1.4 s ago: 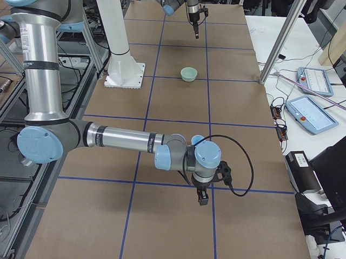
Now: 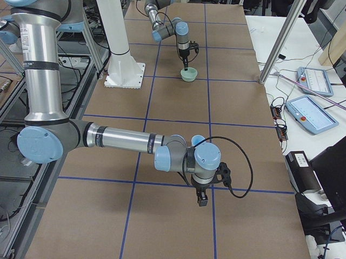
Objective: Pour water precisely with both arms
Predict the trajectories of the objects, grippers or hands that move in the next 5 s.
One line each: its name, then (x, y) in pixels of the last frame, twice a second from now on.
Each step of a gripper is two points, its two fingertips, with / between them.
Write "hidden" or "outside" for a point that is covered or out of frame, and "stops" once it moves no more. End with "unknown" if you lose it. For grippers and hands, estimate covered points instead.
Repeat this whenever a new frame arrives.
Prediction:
pale green bowl: (189, 74) (188, 70) (189, 61) (192, 44) (192, 37) (191, 32) stops
robot's left gripper: (185, 68)/(186, 72) (185, 69)/(185, 70) (189, 57)/(189, 57) (193, 41)/(193, 41) (194, 29)/(193, 29) (194, 31)/(193, 31) (195, 30)/(193, 31) (202, 14)/(199, 19) outside outside outside

